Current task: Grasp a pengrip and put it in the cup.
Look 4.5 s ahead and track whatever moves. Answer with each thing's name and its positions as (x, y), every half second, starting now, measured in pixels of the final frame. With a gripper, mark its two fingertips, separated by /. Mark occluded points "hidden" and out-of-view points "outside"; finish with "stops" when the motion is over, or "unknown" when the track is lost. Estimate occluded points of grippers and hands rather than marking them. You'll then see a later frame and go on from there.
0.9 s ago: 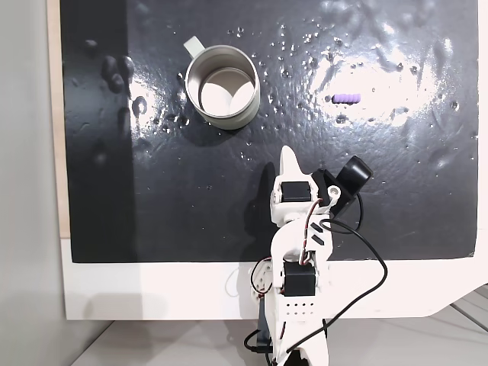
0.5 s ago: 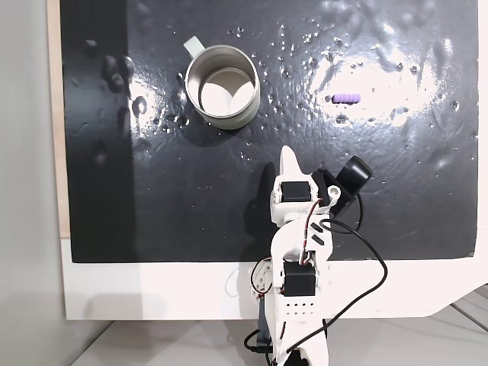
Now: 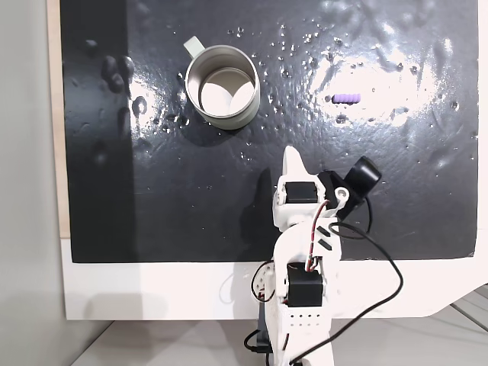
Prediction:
purple pen grip: (346, 98) (346, 98) (346, 98) (346, 98) (346, 98) (346, 100) (349, 101) (362, 95) (301, 89) hidden
gripper: (296, 150)/(296, 150) (337, 123)/(337, 123) (362, 101)/(367, 68) (361, 110)/(366, 71) (353, 116)/(356, 84) (354, 111)/(355, 92) (358, 104)/(358, 102) (385, 87)/(386, 85) (328, 85)/(328, 83) (236, 87)/(235, 85)

